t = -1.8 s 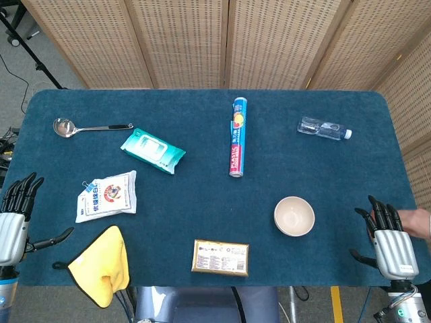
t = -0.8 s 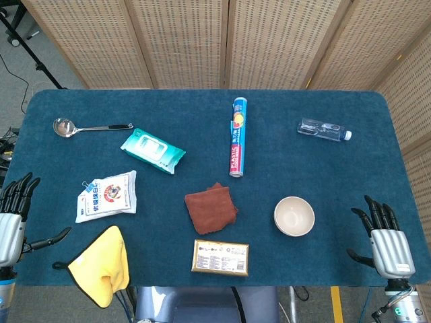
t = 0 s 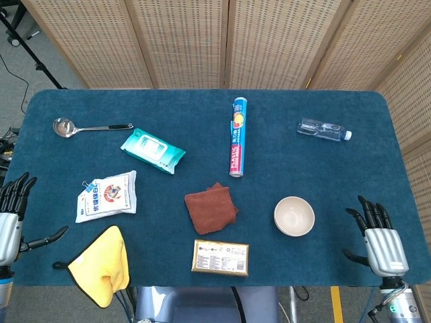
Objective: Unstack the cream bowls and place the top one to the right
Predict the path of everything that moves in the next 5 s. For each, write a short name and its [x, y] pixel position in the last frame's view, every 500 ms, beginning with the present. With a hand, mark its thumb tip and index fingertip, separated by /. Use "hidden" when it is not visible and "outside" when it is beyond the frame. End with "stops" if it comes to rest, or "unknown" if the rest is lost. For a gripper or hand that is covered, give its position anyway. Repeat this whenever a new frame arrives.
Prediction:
left robot hand: [67, 227]/[36, 178] [64, 227]/[31, 178] [60, 225]/[27, 177] stops
right robot hand: [342, 250]/[345, 209] [323, 244]/[323, 204] [314, 239]/[313, 201] [319, 230]/[316, 203] [321, 235]/[318, 213] [320, 243]/[317, 224] [311, 247]/[308, 230] [305, 247]/[301, 230] [298, 245]/[295, 228] [294, 243]/[290, 227] [292, 242]/[288, 227]

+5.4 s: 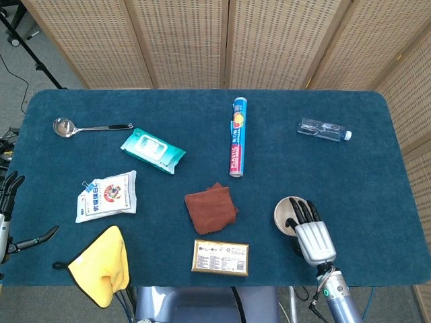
cream bowl: [294, 216] [295, 216] [296, 214] [296, 215] [295, 214] [295, 213] [296, 213] [296, 210] [300, 201] [304, 184] [328, 172]
right robot hand: [291, 240]/[287, 225] [295, 238]/[291, 223] [300, 236]/[296, 222] [302, 237]/[298, 222] [303, 235]/[300, 225] [305, 234]/[302, 227] [307, 233]/[304, 228] [309, 229]/[306, 224] [311, 220]/[309, 215] [315, 205]/[313, 201] [336, 192]/[335, 188]

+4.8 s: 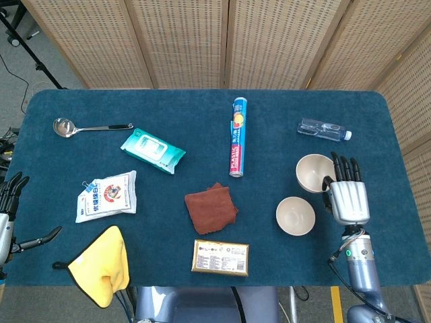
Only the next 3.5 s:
cream bowl: [316, 174] [345, 170] [365, 188] [371, 203] [370, 213] [368, 220] [368, 223] [368, 225]
right robot hand: [325, 193]/[324, 189] [352, 189]/[352, 186] [370, 207]/[370, 204] [374, 221]/[376, 217] [373, 230]/[375, 226] [371, 238]/[373, 230] [373, 243]/[376, 220] [364, 244]/[366, 218]

